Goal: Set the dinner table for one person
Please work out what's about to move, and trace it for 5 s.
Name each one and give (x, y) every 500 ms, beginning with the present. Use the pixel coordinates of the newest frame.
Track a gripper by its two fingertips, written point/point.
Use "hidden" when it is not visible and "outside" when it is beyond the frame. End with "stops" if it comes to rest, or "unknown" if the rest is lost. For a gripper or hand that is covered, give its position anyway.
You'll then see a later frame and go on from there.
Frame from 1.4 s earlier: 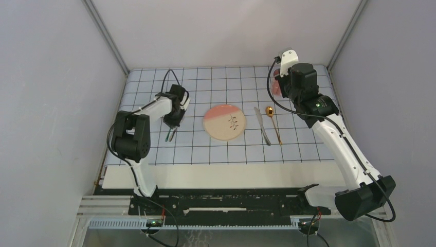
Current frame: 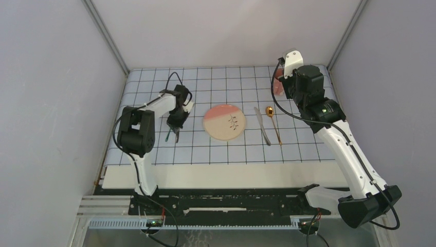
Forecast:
robot's left gripper: (176, 132)/(176, 132) (175, 128)/(176, 128) (180, 131)/(180, 131) (182, 135)/(182, 135) (182, 136)/(182, 136) (181, 137)/(181, 137) (172, 121)/(179, 124) (144, 107)/(162, 110) (124, 119)/(145, 116) (131, 127)/(152, 126) (134, 129)/(155, 128)
robot's right gripper: (289, 80)/(289, 80) (288, 80)/(288, 80) (287, 80)/(287, 80) (287, 80)/(287, 80) (287, 81)/(287, 81) (287, 81)/(287, 81) (302, 78)/(302, 78) (304, 93)/(305, 93) (279, 104)/(286, 103) (278, 121)/(285, 120) (270, 128)/(278, 125)

